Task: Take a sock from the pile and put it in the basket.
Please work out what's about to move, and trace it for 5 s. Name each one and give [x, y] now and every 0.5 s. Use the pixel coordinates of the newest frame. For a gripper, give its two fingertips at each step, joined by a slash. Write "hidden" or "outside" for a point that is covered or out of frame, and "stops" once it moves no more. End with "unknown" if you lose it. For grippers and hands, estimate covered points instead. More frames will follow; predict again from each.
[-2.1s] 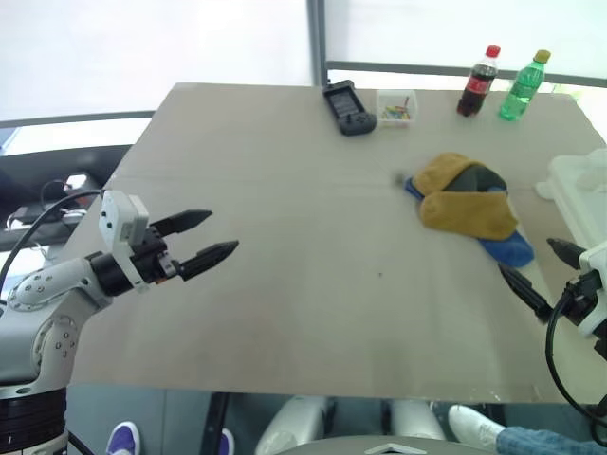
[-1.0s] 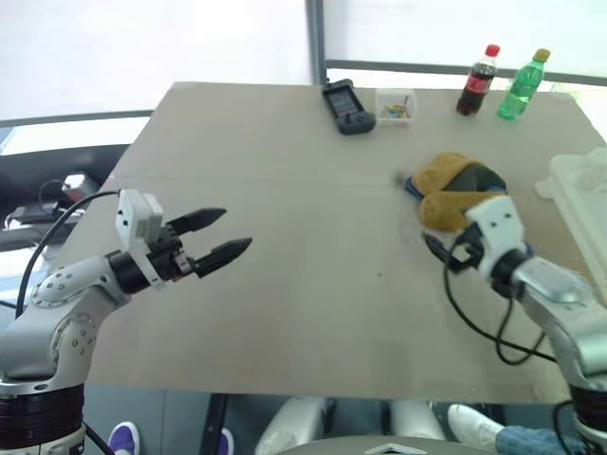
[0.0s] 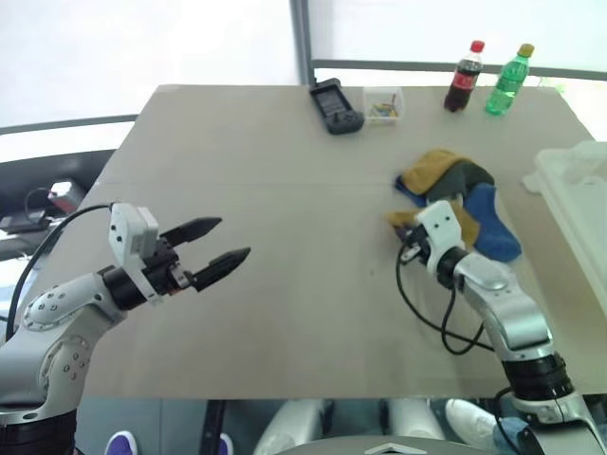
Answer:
mustard yellow sock: [436, 225] [410, 242] [393, 253] [376, 264] [378, 264] [375, 276] [371, 293] [370, 298] [375, 297] [374, 300] [369, 299]
left gripper: [223, 219]/[250, 248] [242, 224]/[267, 252] [265, 231]/[289, 256] [288, 237]/[310, 261] [317, 248]/[336, 263] [315, 266]/[334, 281] [316, 289]/[325, 297] [320, 293]/[324, 298] [305, 257]/[322, 275] [280, 228]/[307, 253] [265, 222]/[295, 250]
right gripper: [396, 228]/[406, 225] [373, 244]/[386, 233] [358, 257]/[376, 237] [343, 270]/[366, 242] [388, 261]/[413, 232] [390, 275]/[410, 253] [394, 293]/[408, 280] [397, 301]/[408, 292] [405, 280]/[429, 254] [399, 220]/[429, 196] [395, 187]/[419, 171]

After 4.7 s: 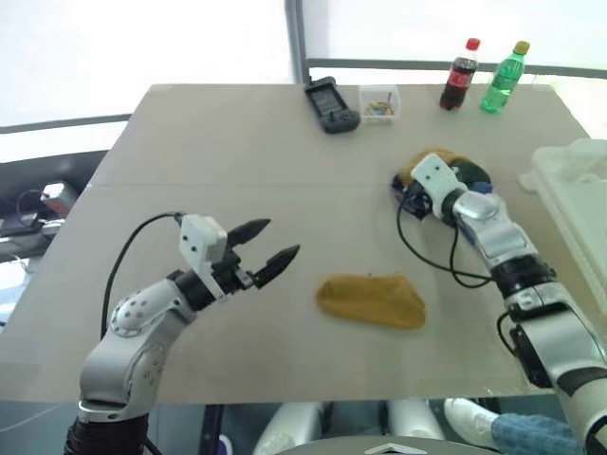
mustard yellow sock: [430, 168] [423, 166] [420, 164] [416, 165] [413, 165] [392, 180] [358, 206] [332, 227] [333, 230] [330, 230] [347, 230]
left gripper: [271, 220]/[301, 245] [261, 224]/[291, 254] [258, 227]/[288, 258] [258, 230]/[289, 260] [257, 232]/[289, 263] [256, 234]/[288, 264] [257, 235]/[286, 264] [257, 239]/[286, 265] [277, 240]/[308, 258] [292, 248]/[309, 256] [300, 243]/[309, 248]
right gripper: [393, 188]/[422, 171] [396, 186]/[417, 171] [398, 183]/[407, 176] [396, 184]/[409, 174] [396, 183]/[407, 173] [375, 198]/[381, 192] [339, 224]/[344, 219] [310, 248]/[320, 240] [325, 215]/[342, 199] [348, 211]/[357, 205] [372, 210]/[378, 206]

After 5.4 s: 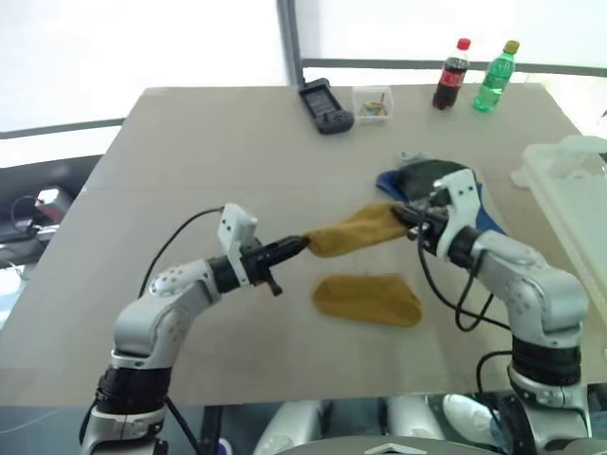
mustard yellow sock: [367, 299] [369, 300] [370, 300] [370, 300] [371, 301] [374, 302] [376, 302] [376, 302] [376, 303] [381, 307] [386, 311]
mustard yellow sock: [360, 230] [365, 264] [368, 293] [370, 306] [372, 308] [374, 308] [375, 307] [376, 304] [376, 304] [381, 308] [386, 312]
left gripper: [306, 238]/[309, 242] [311, 255]/[313, 260] [315, 269]/[317, 276] [315, 275]/[319, 291] [313, 280]/[320, 300] [319, 292]/[327, 306] [321, 296]/[324, 300] [319, 286]/[322, 290] [321, 278]/[323, 283] [331, 281]/[333, 286] [338, 288]/[342, 294]
right gripper: [391, 209]/[396, 207] [401, 251]/[407, 248] [404, 290]/[416, 285] [407, 305]/[427, 294] [410, 301]/[428, 282] [404, 303]/[416, 284] [398, 297]/[404, 287] [403, 291]/[407, 286] [406, 294]/[411, 290] [410, 301]/[414, 297] [414, 302]/[419, 298]

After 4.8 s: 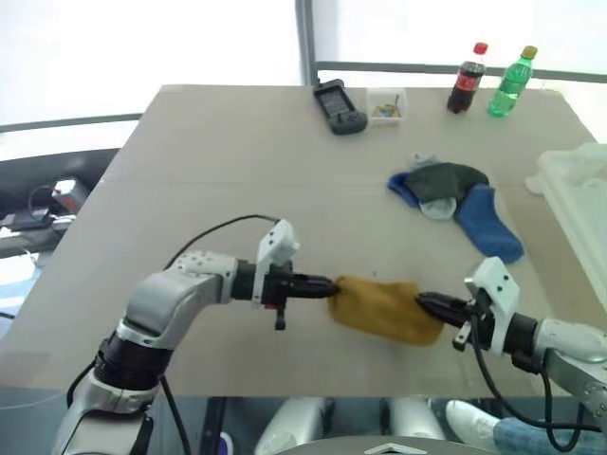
mustard yellow sock: [386, 309] [387, 313] [384, 310] [383, 309] [385, 309] [399, 309] [416, 312] [418, 310] [420, 308] [424, 305] [430, 302]
mustard yellow sock: [386, 310] [387, 314] [384, 310] [383, 309] [385, 309] [399, 308] [416, 311] [418, 309] [420, 307] [424, 304] [430, 301]
left gripper: [338, 286]/[340, 290] [340, 290]/[345, 300] [323, 270]/[336, 290] [337, 272]/[352, 288] [352, 291]/[356, 295] [387, 276]/[389, 279] [415, 280]/[417, 283] [422, 278]/[424, 281] [429, 275]/[431, 279] [403, 259]/[407, 270] [357, 261]/[361, 294]
right gripper: [414, 299]/[419, 295] [414, 307]/[419, 302] [415, 297]/[435, 266] [403, 316]/[408, 311] [400, 312]/[405, 308] [408, 312]/[412, 309] [420, 311]/[425, 305] [418, 310]/[429, 293] [415, 310]/[433, 281] [409, 301]/[431, 274] [420, 298]/[447, 275]

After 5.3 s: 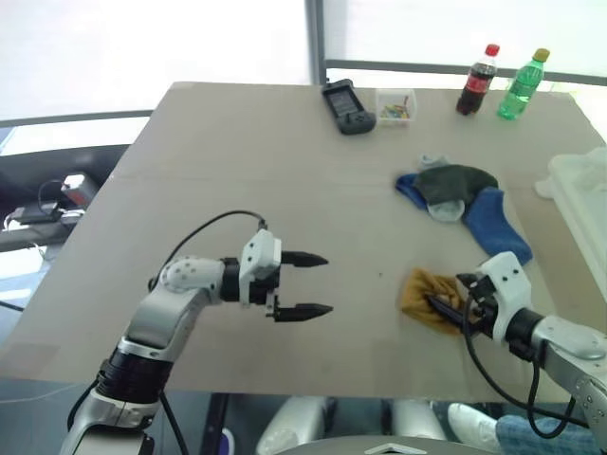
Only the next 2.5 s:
mustard yellow sock: [433, 300] [443, 293] [526, 234] hidden hidden hidden
mustard yellow sock: [433, 300] [443, 293] [526, 233] hidden hidden hidden
left gripper: [329, 262]/[334, 308] [330, 253]/[338, 300] [350, 214]/[362, 264] [346, 202]/[361, 251] [320, 219]/[338, 263] [294, 236]/[314, 274]
right gripper: [426, 297]/[456, 276] [435, 288]/[457, 275] [527, 229]/[536, 223] [562, 210]/[573, 200] [529, 235]/[551, 216] [496, 260]/[529, 233]

